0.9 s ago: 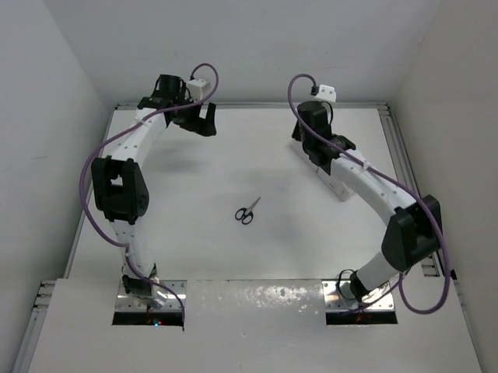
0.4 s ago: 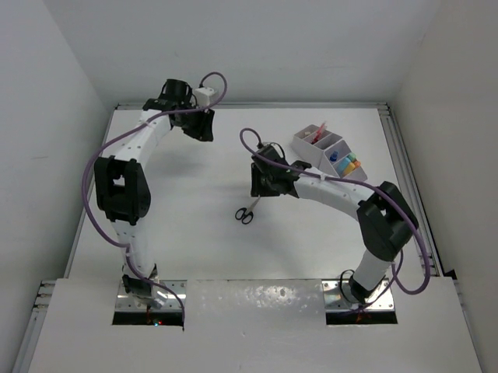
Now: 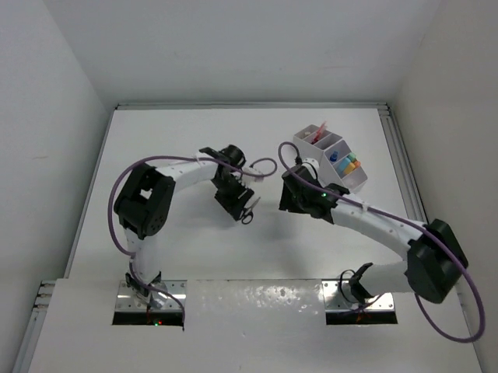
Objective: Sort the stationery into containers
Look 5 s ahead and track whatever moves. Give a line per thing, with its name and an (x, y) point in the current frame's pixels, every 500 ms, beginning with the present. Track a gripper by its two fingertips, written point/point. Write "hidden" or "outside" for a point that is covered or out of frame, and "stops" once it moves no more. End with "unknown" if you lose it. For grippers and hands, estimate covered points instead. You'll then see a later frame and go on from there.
black-handled scissors: (247, 212) (247, 212) (247, 211) (248, 211) (248, 211) (246, 211) (248, 204) (269, 179) (275, 178) (281, 176) hidden
robot's left gripper: (230, 212)/(237, 219) (236, 214)/(242, 220) (237, 209)/(242, 214) (237, 205)/(242, 210) (235, 199)/(240, 204) (235, 209)/(238, 212) (238, 201)/(239, 203) (259, 179)/(261, 180) (266, 177)/(267, 178) (270, 177)/(271, 178) (255, 151)/(272, 168)
robot's right gripper: (282, 203)/(294, 205) (302, 210)/(314, 213) (310, 211)/(321, 215) (311, 210)/(323, 214) (312, 211)/(323, 214) (315, 210)/(327, 214) (301, 214)/(314, 217) (265, 185)/(282, 184) (270, 172)/(281, 173) (275, 171)/(276, 171) (303, 146)/(304, 147)

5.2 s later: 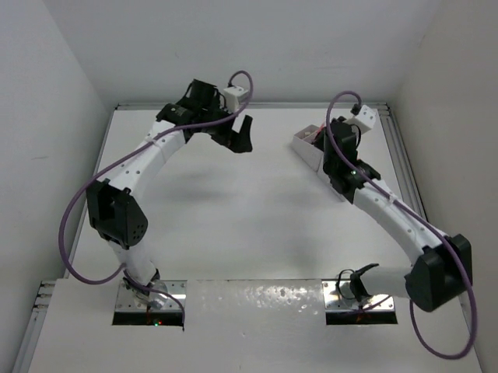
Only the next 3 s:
robot's left gripper: (232, 137)/(252, 150) (195, 141)/(217, 148) (190, 141)/(212, 146) (190, 141)/(212, 146) (190, 141)/(212, 146) (190, 141)/(212, 146) (172, 145)/(196, 150)
robot's right gripper: (326, 129)/(327, 130) (331, 127)/(332, 127) (336, 135)/(337, 135) (331, 139)/(332, 140) (327, 132)/(336, 140) (322, 120)/(340, 131) (347, 148)/(374, 163)

